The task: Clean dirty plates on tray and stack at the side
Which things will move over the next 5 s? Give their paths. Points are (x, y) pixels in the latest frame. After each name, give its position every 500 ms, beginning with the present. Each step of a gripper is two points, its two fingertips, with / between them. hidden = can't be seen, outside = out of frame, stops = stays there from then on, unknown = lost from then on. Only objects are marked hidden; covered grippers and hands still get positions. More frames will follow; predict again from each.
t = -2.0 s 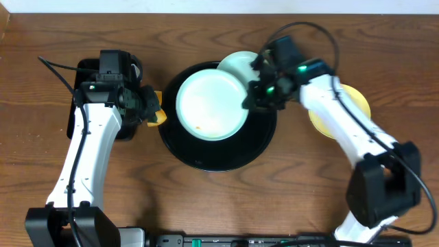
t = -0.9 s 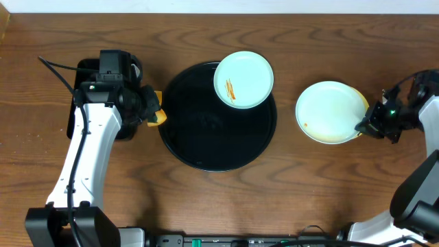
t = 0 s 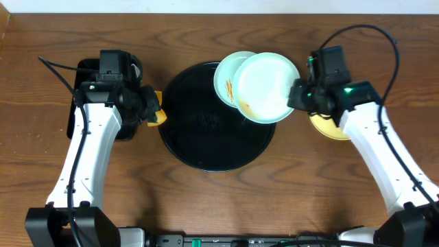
pale green plate with small speck: (266, 88) (258, 89) (259, 86) (260, 84) (255, 86) (256, 90) (256, 104) (272, 130) (305, 166) stops
robot's right gripper: (296, 96)/(296, 96) (291, 96)/(291, 96) (291, 93)/(291, 93) (292, 91)/(292, 91) (289, 92)/(289, 92) (288, 84)/(288, 84) (286, 82)/(286, 82) (272, 96)/(272, 96) (263, 104)/(275, 105) (278, 116)/(298, 120) (300, 141)/(322, 148)

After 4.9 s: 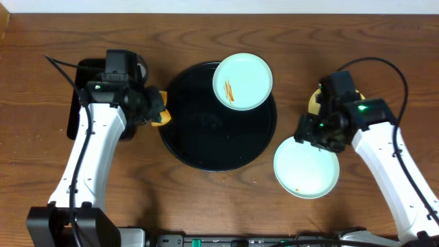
pale green plate with small speck: (306, 167) (306, 167) (306, 167) (306, 167) (306, 167) (307, 167) (306, 166) (297, 165) (288, 172) stops
orange sponge: (161, 109) (163, 108) (165, 106) (165, 105) (165, 104) (165, 104) (165, 104) (165, 102) stops
robot's left gripper: (156, 107)/(157, 107) (160, 106)/(161, 106) (160, 104)/(161, 104) (160, 103)/(161, 102) (160, 102)/(161, 102) (160, 102)/(161, 102) (160, 102)/(161, 102) (160, 99)/(161, 99) stops
robot's right gripper: (296, 136)/(317, 143) (308, 160)/(329, 168) (324, 171)/(343, 181) (335, 175)/(351, 186) (332, 180)/(345, 189) (335, 181)/(341, 185) (337, 184)/(337, 184) (323, 178)/(323, 178) (321, 160)/(321, 160) (322, 162)/(330, 166) (314, 175)/(325, 180)

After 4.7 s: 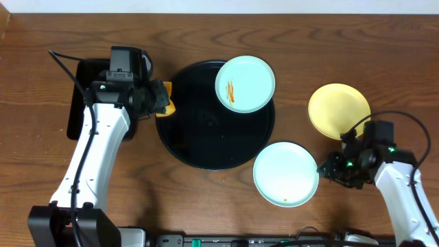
pale green plate with small speck: (286, 174) (285, 170) (284, 166) (282, 159) (287, 141) (298, 127) (333, 115) (343, 110) (340, 111) stops
robot's right gripper: (319, 169)/(328, 173) (310, 171)/(321, 176) (312, 175)/(312, 175) (308, 172)/(308, 172) (315, 150)/(315, 150) (326, 138)/(326, 138) (360, 137)/(360, 137) (365, 125)/(370, 131) (328, 102)/(350, 115) (249, 76)/(278, 78) (236, 101)/(236, 101)

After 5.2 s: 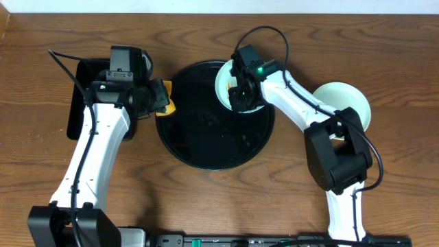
pale green plate with sauce streak: (245, 84) (248, 93) (237, 123) (234, 125) (234, 125) (235, 125) (237, 126) (237, 126) (231, 121) (223, 109) (220, 104)
orange sponge: (165, 98) (165, 98) (165, 98) (165, 98) (168, 99) (177, 97) (185, 95) stops
robot's left gripper: (160, 97)/(161, 97) (160, 97)/(161, 97) (160, 97)/(161, 97) (160, 97)/(161, 97) (160, 97)/(161, 97) (176, 93)/(177, 93) (180, 92)/(181, 92) stops
robot's right gripper: (239, 107)/(239, 107) (233, 115)/(233, 115) (212, 137)/(212, 137) (218, 126)/(225, 124) (247, 120)/(259, 119) (249, 122)/(263, 120) (251, 116)/(264, 114) (258, 109)/(269, 106) (259, 117)/(259, 117) (244, 85)/(244, 85) (236, 113)/(250, 113)

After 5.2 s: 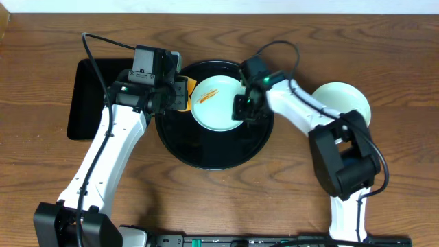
pale green plate with sauce streak: (220, 104) (212, 108) (215, 117) (219, 113) (219, 115) (219, 117) (217, 117) stops
orange sponge: (185, 94) (185, 94) (185, 94) (185, 94) (190, 99) (195, 103) (202, 106) (208, 109) (212, 111) (210, 109) (208, 107)
robot's left gripper: (180, 92)/(181, 92) (180, 92)/(181, 92) (180, 92)/(181, 92) (180, 92)/(181, 92) (184, 93)/(185, 93) (191, 100)/(192, 100) (195, 99)/(196, 99) (209, 108)/(210, 108) (198, 109)/(199, 109) (191, 109)/(192, 109) (211, 108)/(212, 108)
robot's right gripper: (233, 118)/(245, 120) (234, 121)/(234, 121) (245, 117)/(245, 117) (247, 110)/(250, 110) (244, 108)/(254, 108) (245, 113)/(245, 113) stops

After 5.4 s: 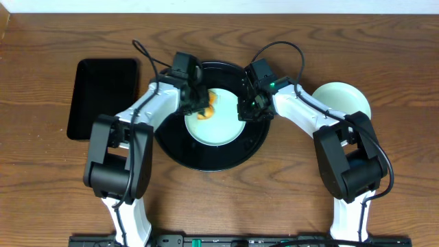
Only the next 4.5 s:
pale green plate with sauce streak: (215, 117) (215, 117) (215, 117) (211, 118) (219, 112) (231, 100) (233, 99) (234, 98) (240, 90) (240, 85)
orange sponge: (206, 105) (212, 123) (194, 96) (182, 95) (166, 93) stops
robot's left gripper: (201, 103)/(202, 103) (209, 123)/(210, 122) (189, 95)/(190, 95) (178, 93)/(179, 93) (161, 91)/(162, 91) stops
robot's right gripper: (244, 115)/(244, 115) (243, 116)/(243, 116) (238, 119)/(244, 119) (238, 118)/(238, 118) (246, 112)/(246, 112) (262, 96)/(262, 96) (262, 93)/(262, 93) (261, 92)/(261, 92) (272, 82)/(272, 82) (267, 79)/(267, 79)

